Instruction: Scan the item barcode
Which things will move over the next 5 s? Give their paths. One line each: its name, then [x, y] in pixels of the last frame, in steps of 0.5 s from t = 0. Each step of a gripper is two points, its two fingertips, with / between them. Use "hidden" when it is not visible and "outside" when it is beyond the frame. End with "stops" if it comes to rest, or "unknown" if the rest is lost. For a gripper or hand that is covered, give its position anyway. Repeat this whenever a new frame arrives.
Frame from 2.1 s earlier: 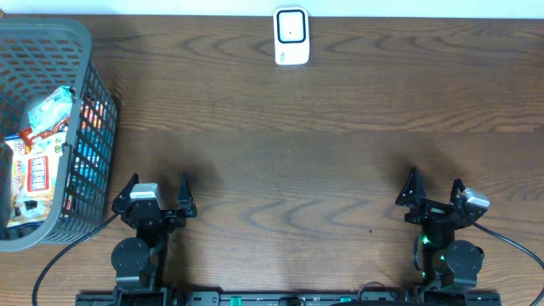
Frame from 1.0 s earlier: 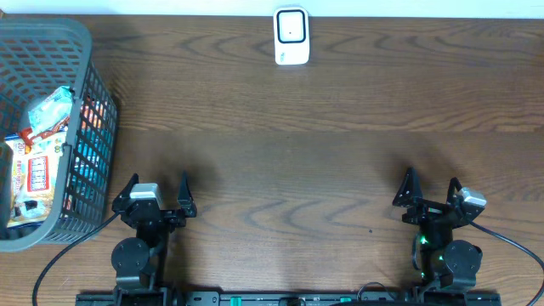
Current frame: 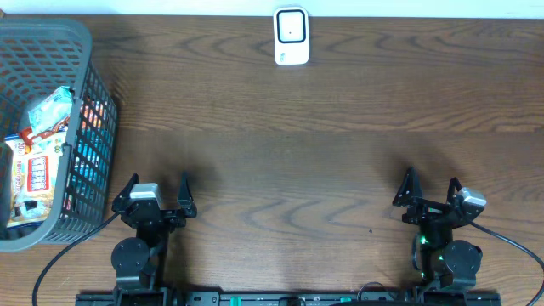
robot's left gripper: [138, 175]/[183, 173] [138, 175]/[183, 173] [138, 175]/[183, 173] [150, 174]/[193, 175] [153, 177]/[196, 180] [163, 172]/[204, 176] [161, 163]/[203, 164] [161, 173]/[203, 169] [164, 177]/[205, 170] [139, 160]/[185, 148] [65, 143]/[113, 112]

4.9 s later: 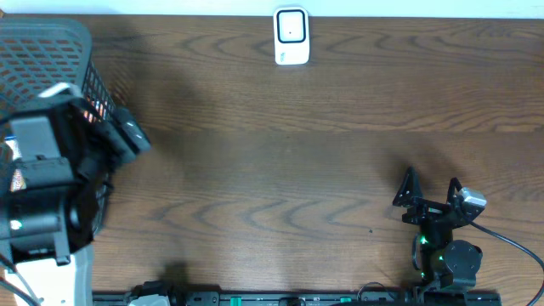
blue mouthwash bottle: hidden [83, 163] [83, 163] [83, 163] [83, 163] [83, 163] [83, 164] [80, 161] [63, 143] [47, 124] [38, 97]
yellow snack bag: [37, 178] [37, 178] [37, 178] [37, 178] [37, 178] [37, 178] [37, 179] [38, 180] [43, 182] [48, 183] [47, 184]
robot's left gripper: [83, 144]/[133, 118] outside/[24, 126] [5, 168]/[41, 129] [42, 170]/[82, 152] [57, 159]/[100, 155] [69, 165]/[96, 157] [70, 169]/[96, 159] [75, 174]/[101, 156] [77, 173]/[99, 158] [25, 129]/[51, 110] outside/[30, 71]

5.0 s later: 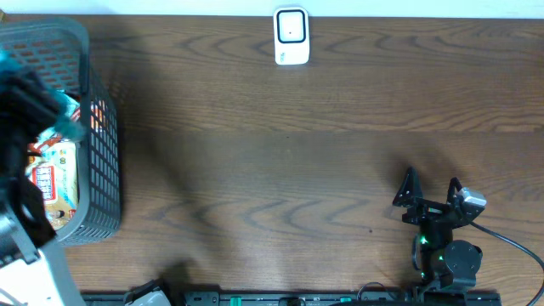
blue mouthwash bottle: [38, 97] [192, 75] [275, 128] [287, 149] stops
robot's left gripper: outside/[30, 71] [182, 71]/[213, 67] [263, 120]/[289, 123] [275, 140]/[302, 145] [260, 141]/[297, 148] [246, 106]/[290, 114] [151, 88]/[212, 86] [21, 130]/[88, 90] outside/[21, 97] outside outside

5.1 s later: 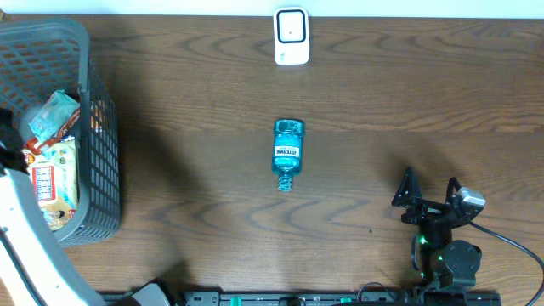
yellow snack bag: [45, 186] [45, 186] [45, 186] [45, 184] [44, 181] [47, 182] [54, 191] [54, 191] [54, 191] [48, 183] [11, 134]
robot's left gripper: outside outside/[9, 145] [19, 207]/[32, 167] [44, 215]/[56, 177] [54, 201]/[54, 199] [10, 161]/[10, 159] outside [27, 191]/[59, 166] [15, 208]/[48, 182] [64, 194]/[70, 188] [9, 137]/[11, 135]

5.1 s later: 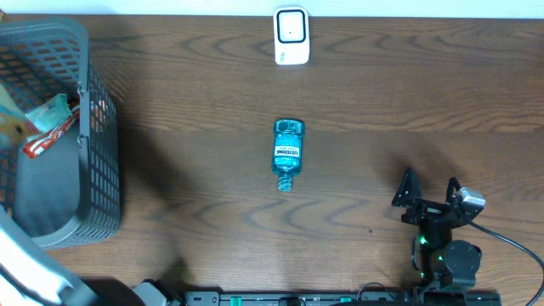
yellow snack bag: [2, 121] [85, 53] [170, 72] [197, 113] [205, 128] [217, 135] [222, 140] stops
robot's left gripper: outside outside [184, 66]/[187, 66] [199, 111]/[201, 110] [211, 117]/[213, 117] [224, 126]/[227, 126] [213, 135]/[239, 132] [208, 132]/[244, 128] [194, 86]/[236, 86] [148, 64]/[201, 61] [72, 53]/[128, 36]

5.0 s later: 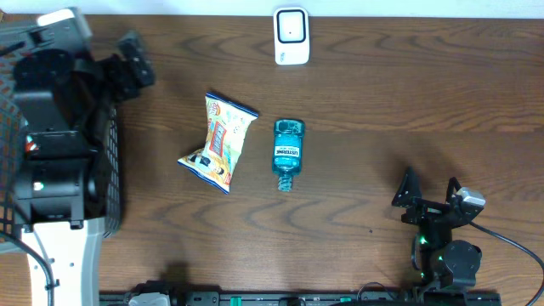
small orange packet: hidden [91, 115] [91, 115] hidden hidden hidden hidden hidden [35, 76] [60, 59] [66, 59]
light teal wipes pack: [48, 116] [48, 116] hidden [48, 116] hidden hidden hidden hidden [58, 126] stops
red candy bar: [54, 133] [54, 133] [54, 133] hidden hidden hidden hidden hidden [73, 179] stops
robot's left gripper: [72, 53]/[128, 36] [2, 134]/[29, 86] [48, 147]/[63, 105] [76, 153]/[90, 116] [83, 136]/[98, 100] [85, 139]/[101, 104] [101, 124]/[102, 122] [54, 132]/[55, 128] [26, 88]/[27, 84] [62, 75]/[63, 71] [63, 75]/[65, 71]

